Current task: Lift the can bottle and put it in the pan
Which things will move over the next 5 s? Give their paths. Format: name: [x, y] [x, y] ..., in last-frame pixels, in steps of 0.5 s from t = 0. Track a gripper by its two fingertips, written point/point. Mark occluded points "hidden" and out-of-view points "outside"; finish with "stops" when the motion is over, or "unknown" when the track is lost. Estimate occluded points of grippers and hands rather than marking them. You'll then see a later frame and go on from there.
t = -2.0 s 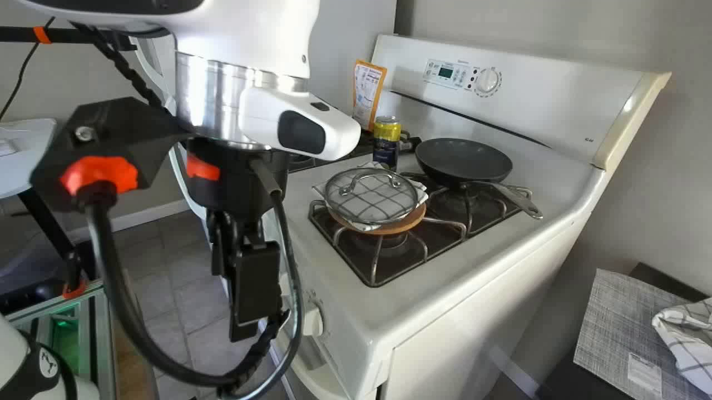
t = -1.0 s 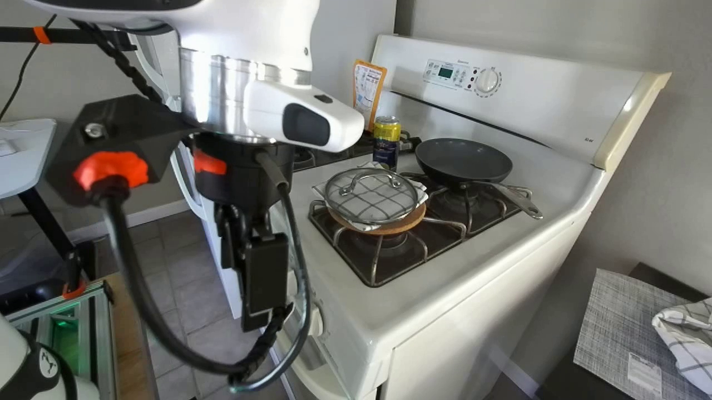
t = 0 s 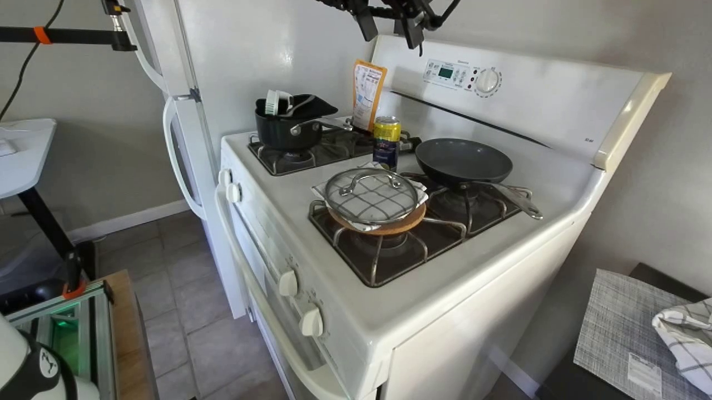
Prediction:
yellow and blue drink can: [385, 150] [385, 150] [385, 150] [385, 150] [385, 150] [385, 150] [385, 150] [385, 150] [385, 149] [388, 132] [405, 82]
gripper: [416, 45]/[374, 40] [423, 52]/[381, 45] [423, 93]/[382, 86] [415, 105]/[377, 99] [410, 108]/[373, 103] [415, 120]/[378, 114] [409, 123]/[376, 117] [402, 127]/[374, 121] [402, 132]/[378, 127] [402, 117]/[378, 113] [418, 54]/[392, 53]

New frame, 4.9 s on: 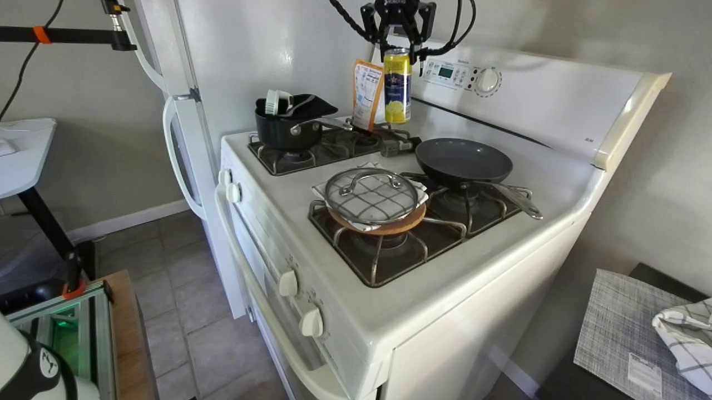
yellow and blue drink can: [397, 86] [456, 62] [478, 77] [475, 104] [471, 121] [466, 132] [464, 136] stops
gripper: [413, 63]/[388, 62] [479, 17]/[448, 17] [504, 55]/[475, 49] [498, 84]/[471, 76] [493, 105]/[468, 98] [487, 113]/[463, 106] [485, 117]/[461, 110] [482, 122]/[459, 115] [482, 124]/[459, 117] [486, 123]/[458, 115] [496, 106]/[459, 97]

